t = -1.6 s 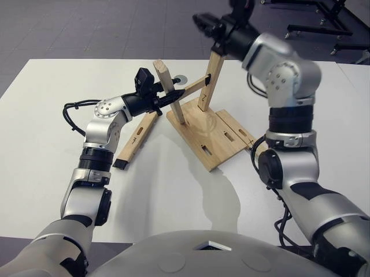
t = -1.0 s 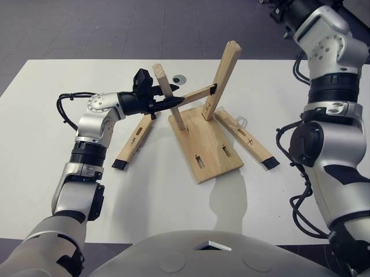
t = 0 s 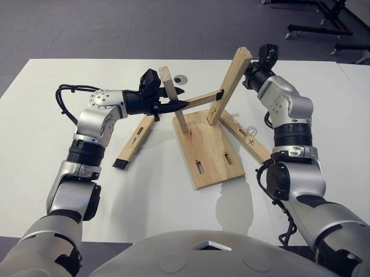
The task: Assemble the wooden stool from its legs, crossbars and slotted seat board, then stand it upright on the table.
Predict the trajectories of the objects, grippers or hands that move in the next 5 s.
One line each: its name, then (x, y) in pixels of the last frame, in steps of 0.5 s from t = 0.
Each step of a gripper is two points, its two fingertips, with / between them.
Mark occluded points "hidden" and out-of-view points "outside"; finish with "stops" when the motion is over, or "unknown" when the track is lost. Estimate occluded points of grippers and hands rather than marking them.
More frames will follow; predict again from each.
left gripper: (190, 103)/(184, 91) (191, 102)/(186, 91) (193, 102)/(188, 91) (195, 102)/(190, 91) (195, 100)/(189, 88) (193, 98)/(188, 87) (194, 98)/(188, 87) (195, 99)/(189, 87) (195, 98)/(189, 87) (194, 97)/(188, 86) (197, 99)/(190, 87)
right gripper: (239, 65)/(243, 61) (240, 65)/(245, 61) (241, 64)/(246, 60) (244, 64)/(249, 60) (250, 69)/(256, 64) (243, 65)/(248, 60) (256, 65)/(262, 59) (243, 61)/(248, 56) (245, 64)/(250, 59) (250, 76)/(255, 69) (249, 76)/(254, 69)

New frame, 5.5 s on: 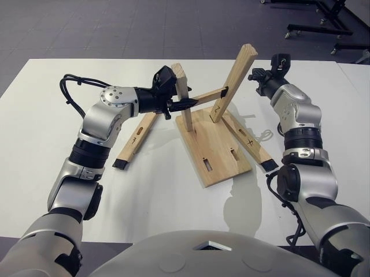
short wooden crossbar: hidden hidden (103, 120) (103, 120) (103, 120) (103, 120) (103, 120) (100, 120) (97, 85) (95, 39) (93, 27)
left gripper: (199, 101)/(192, 89) (199, 96)/(186, 76) (193, 84)/(171, 57) (101, 87)/(79, 83) (107, 113)/(80, 111) (115, 119)/(87, 117) (110, 122)/(96, 121) (104, 124)/(94, 123) (102, 90)/(91, 90) (101, 48)/(88, 49) (99, 36)/(86, 37)
right gripper: (249, 77)/(253, 69) (246, 77)/(251, 70) (256, 77)/(260, 70) (277, 93)/(285, 91) (265, 105)/(284, 100) (256, 109)/(282, 104) (254, 108)/(281, 103) (254, 107)/(281, 103) (248, 95)/(274, 93) (241, 81)/(266, 80) (238, 97)/(256, 89)

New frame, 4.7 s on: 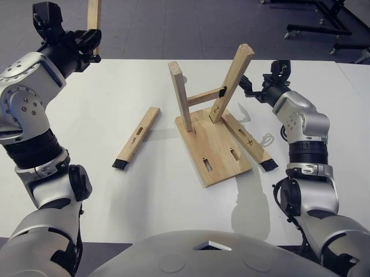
wooden stool seat with two legs attached: (213, 125) (210, 125) (207, 126) (204, 125) (199, 120) (199, 118) (198, 116) (193, 115) (187, 115) stops
short wooden crossbar: (94, 21) (93, 31) (92, 40) (92, 48) (98, 50) (99, 52) (99, 53) (100, 54) hidden hidden hidden
left gripper: (100, 31)/(87, 32) (99, 39)/(86, 40) (98, 47)/(85, 48) (98, 54)/(86, 55) (104, 58)/(92, 58) (104, 60)/(92, 60) (105, 61)/(92, 61) (106, 62)/(93, 62) outside outside (206, 6)/(194, 4)
right gripper: (238, 76)/(263, 74) (238, 112)/(252, 99) (238, 148)/(241, 123) (229, 177)/(223, 143) (197, 178)/(193, 146) (211, 167)/(209, 135) (225, 155)/(224, 124) (218, 152)/(218, 121) (239, 121)/(253, 91) outside outside

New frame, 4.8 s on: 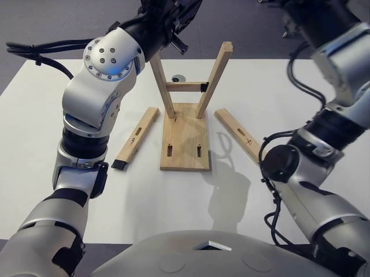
short wooden crossbar: hidden hidden (214, 19) (214, 19) (215, 20) (213, 22) hidden (278, 75) (263, 104) (257, 116) (256, 116)
left gripper: (203, 0)/(192, 0) (209, 16)/(197, 10) (214, 32)/(202, 20) (214, 32)/(202, 20) (216, 33)/(204, 20) (216, 38)/(191, 18) outside (58, 6)/(35, 24) (79, 42)/(55, 52) (89, 58)/(64, 65) (91, 61)/(67, 68)
right gripper: outside outside (223, 0)/(240, 0) (223, 0)/(235, 0) (224, 0)/(233, 0) (221, 0)/(230, 0) outside (267, 56)/(276, 51) (256, 88)/(263, 84) (251, 100)/(258, 97) (251, 99)/(257, 96)

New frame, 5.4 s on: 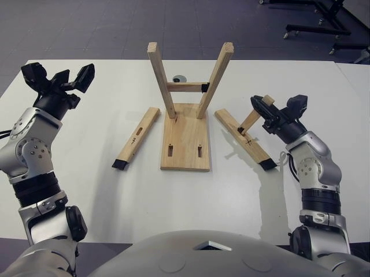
left gripper: (93, 63)/(69, 70) (95, 63)/(71, 69) (101, 66)/(76, 71) (102, 67)/(77, 72) (102, 68)/(77, 73) (102, 68)/(77, 73) (102, 67)/(77, 72) (103, 67)/(78, 72) (104, 68)/(79, 72) (99, 73)/(75, 78) (73, 92)/(52, 101)
right gripper: (251, 98)/(257, 95) (251, 102)/(257, 99) (248, 102)/(254, 99) (236, 118)/(248, 114) (249, 99)/(265, 91) (266, 57)/(287, 50) (263, 20)/(290, 20) (251, 54)/(275, 55) (254, 46)/(279, 47) (276, 36)/(301, 35) (281, 145)/(298, 131)

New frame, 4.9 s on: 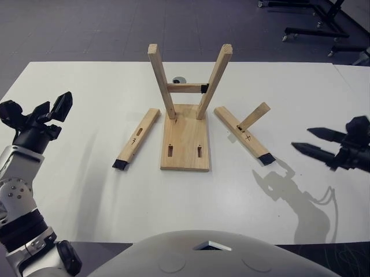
wooden leg marked 4: (245, 136) (245, 136) (240, 131) (240, 131) (279, 73) (317, 15) (279, 6) (222, 9) (195, 13) (191, 15) (186, 19)
short wooden crossbar: (254, 117) (254, 117) (246, 115) (246, 115) hidden hidden hidden hidden hidden hidden hidden
left gripper: (71, 92)/(49, 102) (83, 92)/(61, 99) (91, 88)/(68, 95) (93, 85)/(70, 91) (94, 51)/(72, 53) (94, 17)/(75, 16) (114, 6)/(93, 5) (138, 2)/(115, 1) (154, 0)/(133, 0) (161, 0)/(144, 0) (161, 0)/(149, 0)
right gripper: (291, 143)/(307, 129) (242, 151)/(263, 139) (242, 143)/(254, 136) (244, 145)/(256, 137) (280, 79)/(290, 75) (316, 13)/(325, 12) (282, 10)/(293, 8) (230, 23)/(243, 17) (203, 32)/(218, 25) (199, 36)/(214, 28) (197, 40)/(211, 33)

